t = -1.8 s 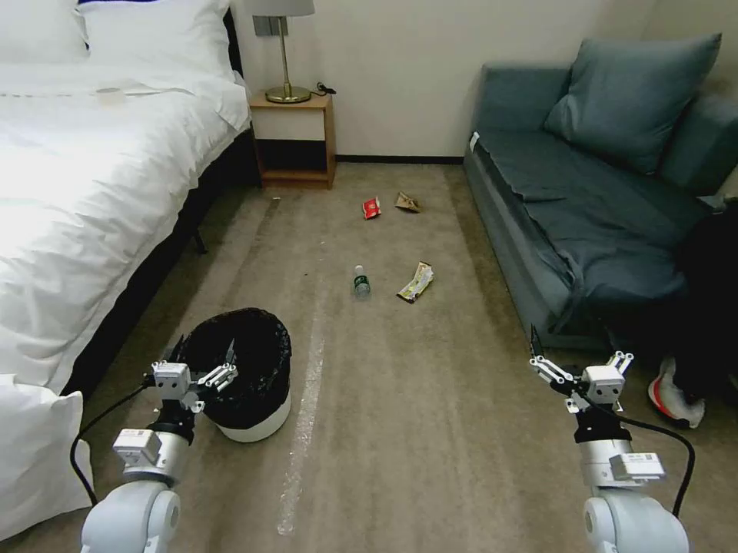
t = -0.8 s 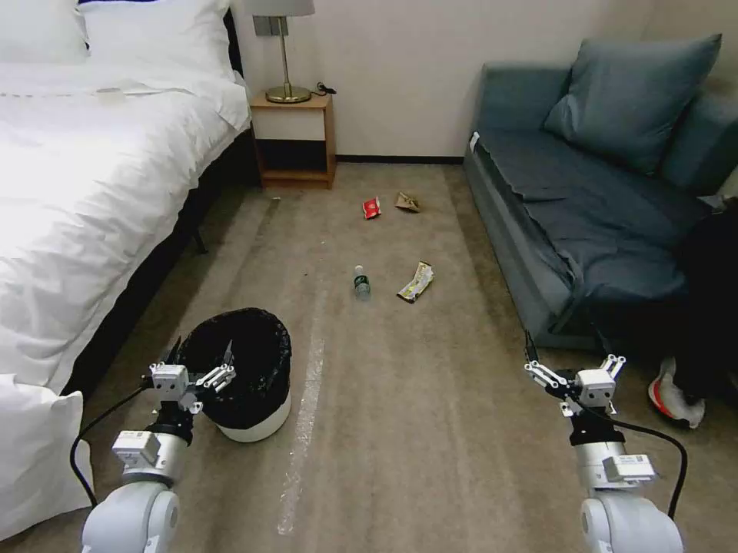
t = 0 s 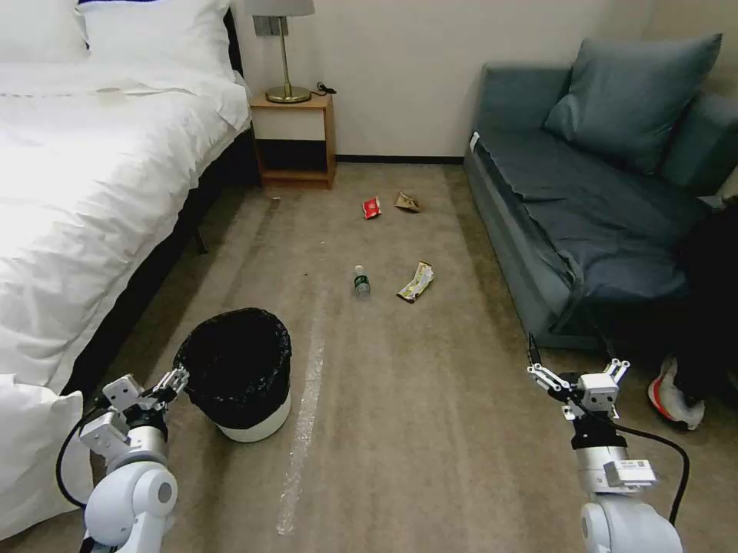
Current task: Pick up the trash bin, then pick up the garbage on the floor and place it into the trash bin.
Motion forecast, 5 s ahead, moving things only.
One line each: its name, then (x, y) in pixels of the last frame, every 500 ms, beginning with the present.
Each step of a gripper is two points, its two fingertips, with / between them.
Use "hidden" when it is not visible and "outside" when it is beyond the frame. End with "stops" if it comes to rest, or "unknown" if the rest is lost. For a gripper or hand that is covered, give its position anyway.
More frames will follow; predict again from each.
white trash bin with black liner: (234, 373) (234, 373) (234, 373) (234, 373) (231, 374) (226, 374) (216, 363) (210, 351) (215, 347) stops
robot's left gripper: (132, 387)/(180, 360) (150, 381)/(189, 351) (150, 389)/(186, 358) (166, 388)/(197, 361) (180, 384)/(192, 373) (181, 380)/(183, 379) (153, 368)/(156, 367) (150, 340)/(153, 339) stops

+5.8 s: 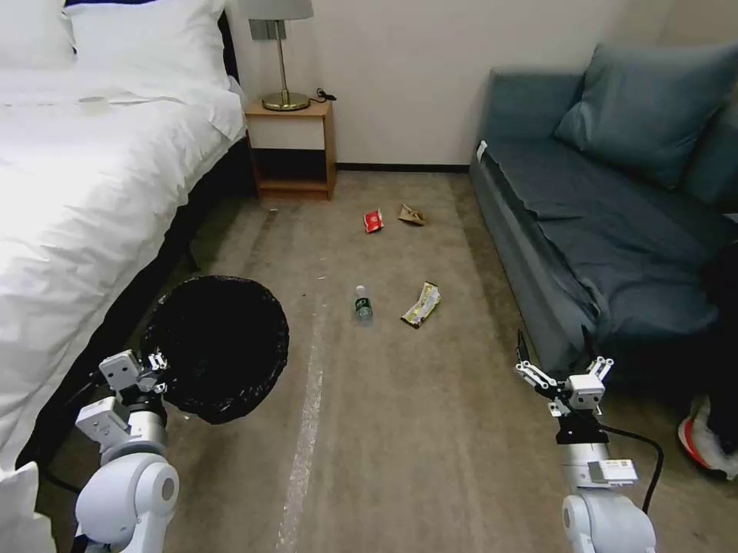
white trash bin with black liner: (216, 349) (218, 351) (218, 350) (219, 350) (220, 349) (222, 350) (223, 350) (228, 354) (235, 365) stops
yellow snack wrapper: (422, 305) (426, 322) (429, 341) (434, 362) (438, 385) (444, 409) (447, 423) stops
clear plastic bottle with green label: (363, 305) (363, 322) (364, 341) (364, 362) (364, 385) (367, 409) (368, 423) stops
robot's left gripper: (151, 344)/(154, 343) (153, 345)/(156, 344) (153, 345)/(156, 344) (154, 345)/(157, 344) (155, 343)/(158, 342) (157, 344)/(159, 343) (158, 343)/(161, 342) (166, 347)/(169, 346) (177, 359)/(179, 358) (176, 364)/(178, 363) (173, 365)/(176, 364)
robot's right gripper: (583, 329)/(521, 333) (584, 329)/(522, 333) (584, 329)/(522, 333) (584, 329)/(521, 333) (584, 328)/(522, 333) (581, 328)/(519, 333) (578, 325)/(516, 332) (549, 330)/(496, 331) (499, 366)/(460, 361) (468, 394)/(433, 384) (470, 410)/(435, 398)

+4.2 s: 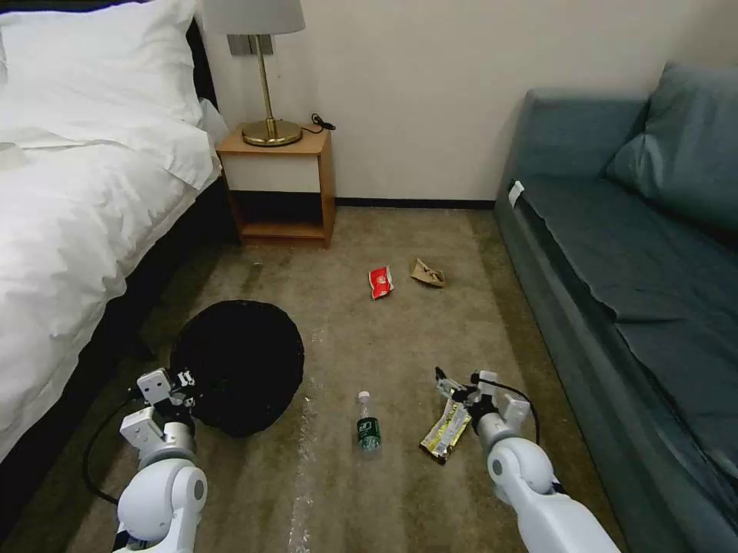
white trash bin with black liner: (238, 369) (233, 368) (231, 370) (230, 369) (229, 369) (230, 369) (234, 372) (244, 373) (251, 371) (271, 369) (271, 366)
yellow snack wrapper: (447, 426) (447, 426) (447, 426) (447, 426) (449, 424) (448, 421) (440, 374) (369, 312) (280, 302) (274, 328) (262, 376)
robot's left gripper: (179, 363)/(182, 362) (175, 363)/(177, 362) (172, 365)/(175, 364) (170, 364)/(173, 363) (168, 364)/(171, 363) (168, 363)/(171, 362) (173, 365)/(175, 364) (187, 368)/(190, 367) (195, 365)/(197, 364) (215, 361)/(217, 360) (214, 359)/(217, 358)
robot's right gripper: (475, 375)/(439, 368) (469, 398)/(434, 388) (472, 415)/(437, 403) (472, 424)/(437, 414) (470, 424)/(446, 417) (460, 416)/(456, 415) (458, 386)/(458, 386) (374, 290)/(374, 290) (287, 289)/(287, 289) (282, 316)/(282, 316) (286, 326)/(264, 336)

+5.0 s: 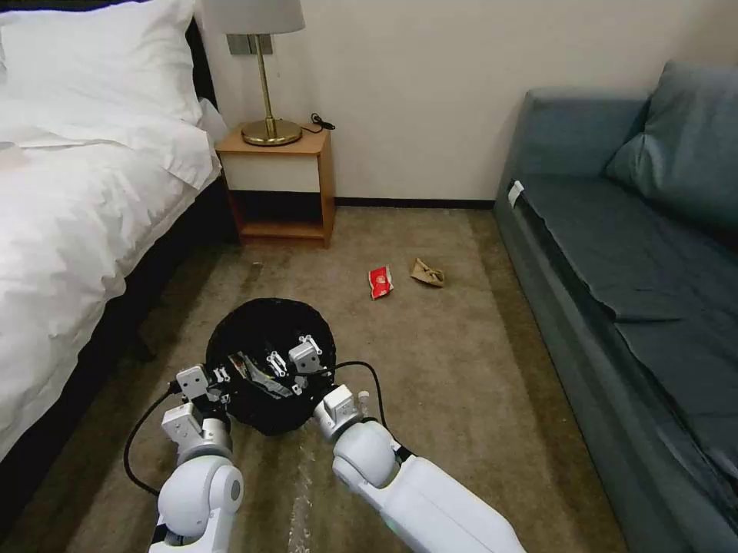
white trash bin with black liner: (271, 366) (259, 369) (254, 364) (254, 365) (256, 367) (257, 365) (255, 365) (256, 364) (260, 364) (264, 364) (268, 364)
clear plastic bottle with green label: (368, 425) (368, 425) (368, 425) (368, 425) (368, 425) (368, 425) (369, 424) (374, 374) (338, 344) (302, 314) (293, 341)
robot's left gripper: (214, 359)/(217, 358) (203, 363)/(205, 362) (196, 357)/(198, 356) (196, 360)/(198, 359) (198, 361)/(200, 360) (200, 360)/(202, 359) (199, 360)/(201, 359) (196, 361)/(199, 360) (204, 357)/(207, 356) (208, 359)/(210, 358) (214, 357)/(216, 356)
robot's right gripper: (286, 326)/(264, 336) (380, 276)/(338, 284) (379, 358)/(342, 362) (377, 406)/(341, 416) (381, 426)/(345, 437) (384, 431)/(351, 442) (377, 432)/(362, 438) (377, 424)/(367, 427) (368, 314)/(357, 316) (309, 325)/(295, 330) (292, 346)/(279, 353)

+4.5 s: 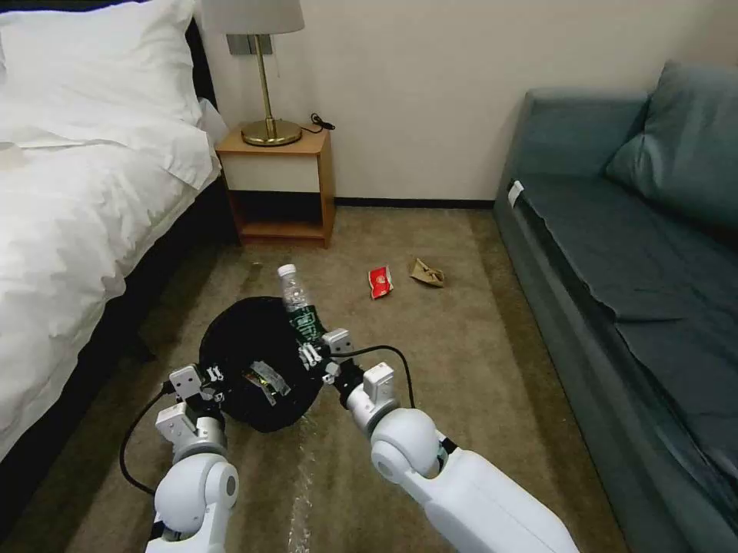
clear plastic bottle with green label: (302, 314) (293, 341) (283, 367) (273, 393) (268, 386) (266, 383) (267, 384) (265, 382) stops
robot's left gripper: (208, 359)/(210, 358) (214, 357)/(216, 356) (218, 358)/(221, 357) (220, 358)/(222, 357) (210, 351)/(212, 350) (211, 344)/(213, 343) (216, 341)/(219, 340) (210, 337)/(213, 336) (209, 337)/(211, 337) stops
robot's right gripper: (309, 325)/(295, 330) (292, 346)/(279, 353) (294, 359)/(275, 371) (307, 350)/(264, 374) (405, 281)/(359, 288) (523, 300)/(475, 296) (552, 321)/(500, 318) (547, 324)/(496, 322) stops

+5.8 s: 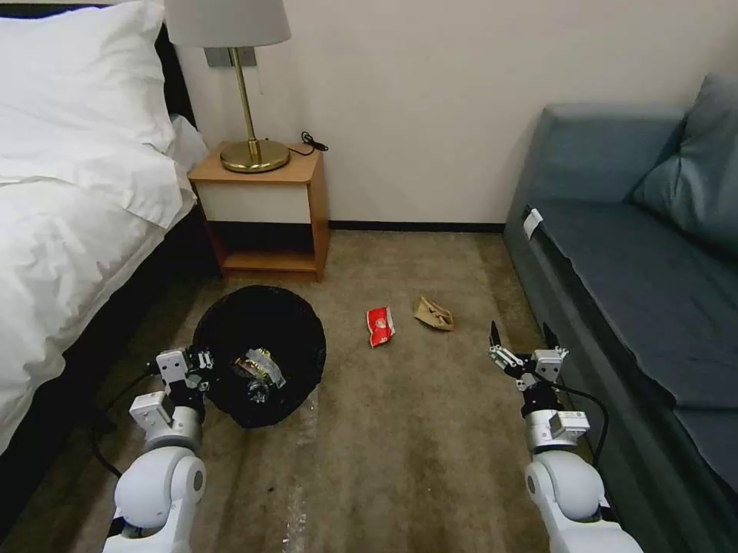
robot's right gripper: (544, 326)/(494, 324) (540, 330)/(491, 329) (543, 330)/(493, 328) (540, 332)/(491, 331) (536, 333)/(487, 333) (533, 329)/(483, 331) (502, 310)/(459, 322) (459, 326)/(426, 342) (442, 341)/(415, 360) (453, 356)/(429, 377) (456, 373)/(433, 393)

